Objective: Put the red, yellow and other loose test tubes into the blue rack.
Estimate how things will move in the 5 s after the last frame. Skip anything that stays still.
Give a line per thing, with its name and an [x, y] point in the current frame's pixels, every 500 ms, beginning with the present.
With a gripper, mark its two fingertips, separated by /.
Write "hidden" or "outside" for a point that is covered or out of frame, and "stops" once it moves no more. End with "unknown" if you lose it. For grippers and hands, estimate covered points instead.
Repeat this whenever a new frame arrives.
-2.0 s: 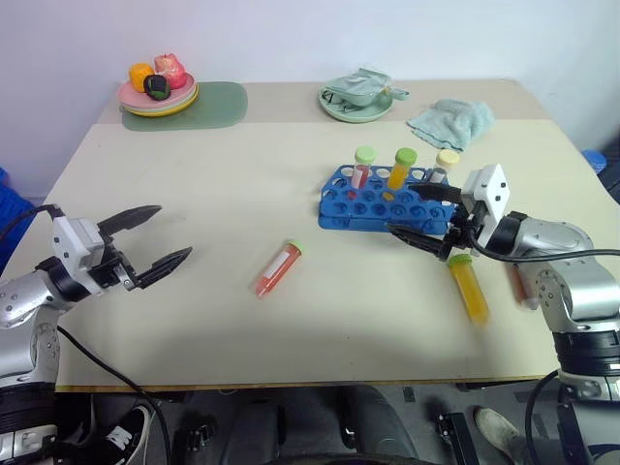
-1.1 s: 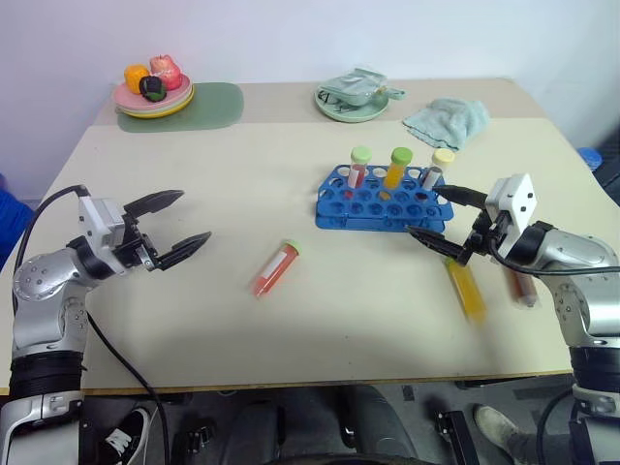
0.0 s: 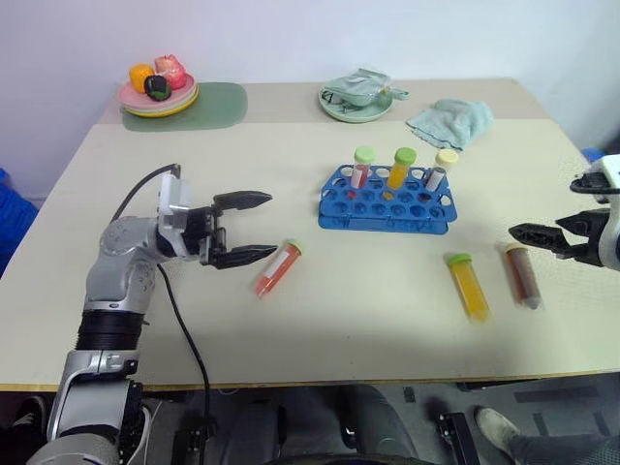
yellow test tube with green cap: [469, 287] [468, 287] [471, 289] [471, 289] [471, 289] [471, 289] [471, 289] [471, 289] [469, 286] [463, 284] [452, 283]
brown test tube with cream cap: [522, 276] [521, 274] [524, 276] [524, 276] [524, 276] [524, 276] [524, 275] [530, 202] [511, 155] [467, 160] [456, 172]
left gripper: [272, 198]/[278, 247] [283, 205]/[288, 256] [286, 222]/[290, 273] [286, 225]/[292, 277] [285, 225]/[292, 277] [286, 225]/[293, 277] [286, 225]/[293, 277] [276, 200]/[288, 249] [263, 180]/[278, 225] [261, 179]/[275, 224] [263, 186]/[275, 231]
right gripper: [555, 222]/[509, 231] [556, 255]/[516, 255] [539, 258]/[500, 259] [539, 265]/[500, 268] [537, 266]/[497, 269] [530, 266]/[508, 270] [529, 266]/[509, 270] [534, 200]/[516, 200] [521, 154]/[499, 148] [479, 159]/[456, 155] [469, 171]/[445, 168]

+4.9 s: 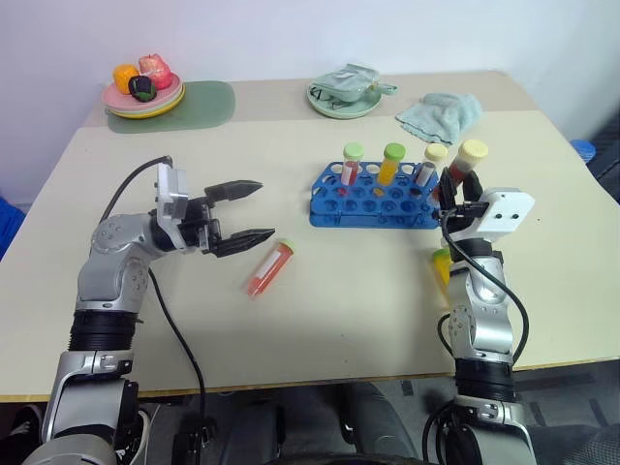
yellow test tube with green cap: [452, 283] [452, 283] [452, 283] [449, 284] [457, 285] [509, 289] [561, 292] [585, 298] stops
brown test tube with cream cap: [457, 171] [452, 173] [448, 175] [444, 183] [437, 196] [440, 196] [443, 197] stops
left gripper: [263, 185]/[275, 231] [263, 189]/[275, 234] [263, 194]/[275, 237] [263, 194]/[275, 237] [264, 194]/[276, 238] [266, 197]/[278, 242] [268, 201]/[280, 245] [266, 204]/[278, 248] [265, 206]/[275, 254] [265, 208]/[274, 257] [265, 209]/[273, 259]
right gripper: [470, 171]/[446, 168] [465, 172]/[441, 170] [460, 173]/[436, 173] [457, 180]/[430, 182] [469, 181]/[426, 185] [514, 183]/[465, 175] [558, 186]/[504, 166] [601, 265]/[558, 261] [602, 282]/[559, 280] [599, 282]/[557, 281] [597, 283]/[556, 282]

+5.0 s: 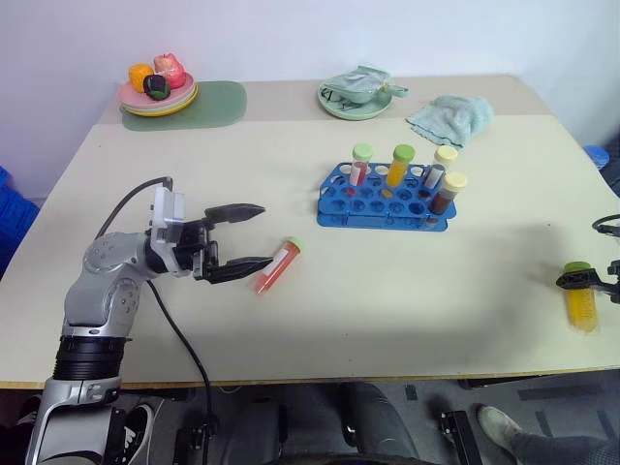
yellow test tube with green cap: [581, 296] [581, 296] [585, 292] [558, 170] [488, 134] [411, 154] [398, 167] [405, 172] [400, 175] [396, 178] [395, 190]
left gripper: [265, 209]/[273, 259] [264, 211]/[272, 261] [263, 209]/[271, 261] [260, 195]/[270, 243] [255, 186]/[268, 233] [249, 189]/[264, 235] stops
right gripper: [597, 283]/[556, 282] [593, 286]/[557, 289] [590, 283]/[567, 284] [566, 165]/[545, 159] [505, 127]/[477, 119] [426, 146]/[400, 142] [414, 160]/[389, 159] [421, 165]/[395, 164] [416, 168]/[391, 167] [412, 171]/[387, 171] [438, 142]/[391, 147]

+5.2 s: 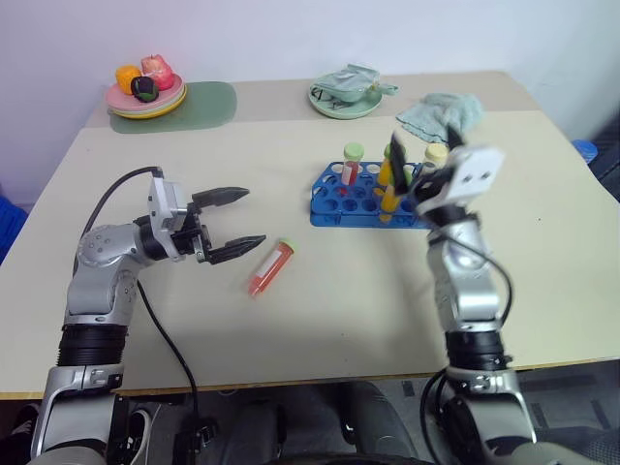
red test tube with green cap: [271, 267] [271, 267] [278, 266] [279, 265] [277, 265] [279, 265] [279, 265] [279, 265] [283, 262] [294, 232] [309, 180]
yellow test tube with green cap: [394, 195] [394, 195] [403, 196] [404, 196] [403, 196] [405, 196] [405, 196] [405, 196] [405, 196] [407, 196] [412, 198]
brown test tube with cream cap: [436, 196] [436, 196] [445, 197] [446, 197] [445, 197] [447, 198] [447, 198] [447, 198] [447, 198] [449, 198] [455, 200]
left gripper: [250, 191]/[266, 236] [246, 191]/[267, 229] [244, 208]/[274, 229] [267, 226]/[297, 248] [269, 237]/[297, 258] [263, 252]/[290, 274] [268, 254]/[295, 274] [270, 255]/[292, 270] [277, 257]/[289, 265] [288, 228]/[300, 238] [302, 177]/[315, 191]
right gripper: [450, 126]/[394, 134] [442, 127]/[422, 178] [420, 192]/[419, 253] [409, 205]/[407, 264] [407, 208]/[403, 265] [404, 213]/[398, 269] [409, 228]/[404, 283] [415, 231]/[410, 285] [414, 229]/[408, 284] [429, 218]/[416, 268] [461, 196]/[432, 236]

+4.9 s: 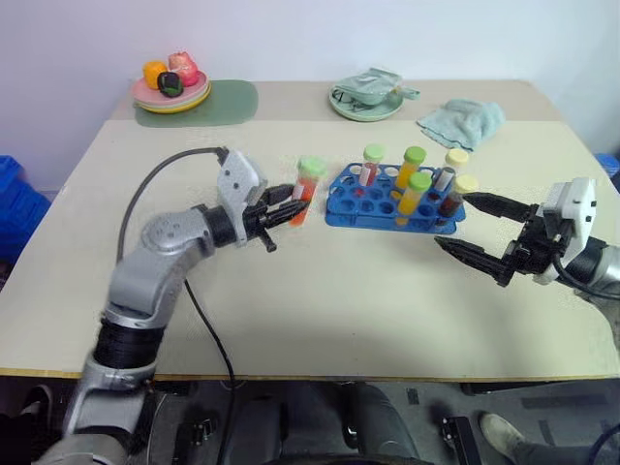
red test tube with green cap: [305, 191] [325, 138] [353, 151] [368, 172] [370, 174] [371, 176] [372, 179] [371, 184] [367, 192] stops
left gripper: [298, 187]/[310, 202] [316, 136]/[335, 147] [346, 147]/[362, 158] [360, 168]/[377, 178] [362, 170]/[378, 181] [364, 172]/[379, 184] [365, 174]/[381, 186] [363, 177]/[381, 190] [356, 179]/[378, 194] [351, 163]/[386, 192] [290, 162]/[326, 191]
right gripper: [462, 196]/[434, 237] [458, 196]/[425, 232] [451, 199]/[416, 235] [453, 199]/[417, 234] [457, 204]/[419, 239] [460, 209]/[422, 243] [462, 206]/[423, 240] [463, 201]/[422, 235] [461, 202]/[422, 235] [459, 201]/[420, 235] [444, 196]/[409, 231]

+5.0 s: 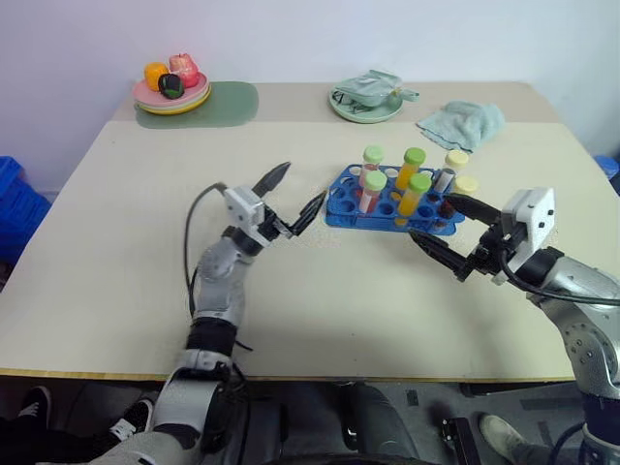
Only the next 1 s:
left gripper: [290, 162]/[326, 191] [228, 192]/[247, 230] [183, 220]/[194, 263]
right gripper: [444, 196]/[409, 231] [440, 223]/[414, 260] [459, 235]/[437, 276]

